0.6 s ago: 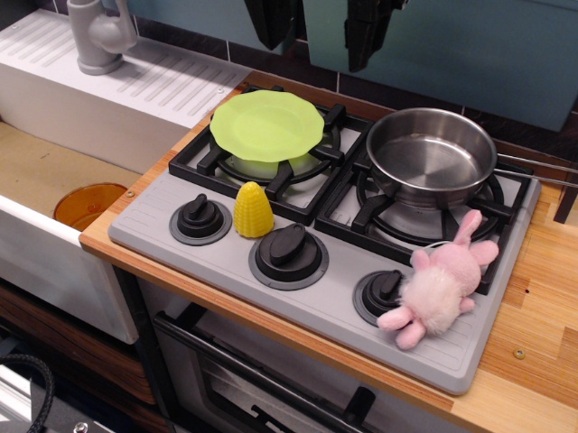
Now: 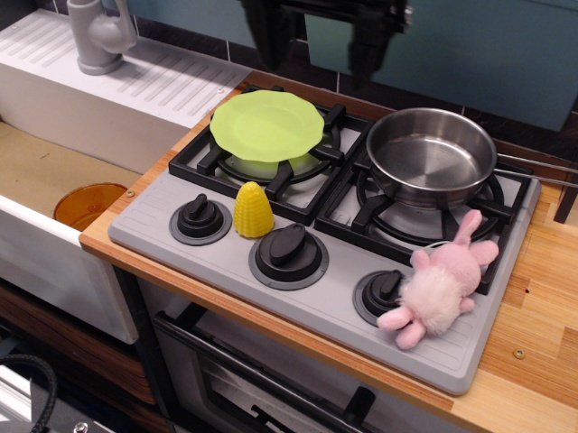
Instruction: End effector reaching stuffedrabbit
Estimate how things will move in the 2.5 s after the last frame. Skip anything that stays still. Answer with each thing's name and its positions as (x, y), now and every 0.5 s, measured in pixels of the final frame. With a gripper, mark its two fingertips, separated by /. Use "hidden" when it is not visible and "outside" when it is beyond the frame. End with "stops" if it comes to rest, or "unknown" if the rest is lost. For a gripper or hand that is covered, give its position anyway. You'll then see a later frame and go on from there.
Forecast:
black robot gripper: (274, 69)/(359, 88) (370, 134)/(464, 157) (416, 188)/(508, 214) (412, 216)/(502, 240) (407, 249)/(494, 273) (400, 274)/(483, 296)

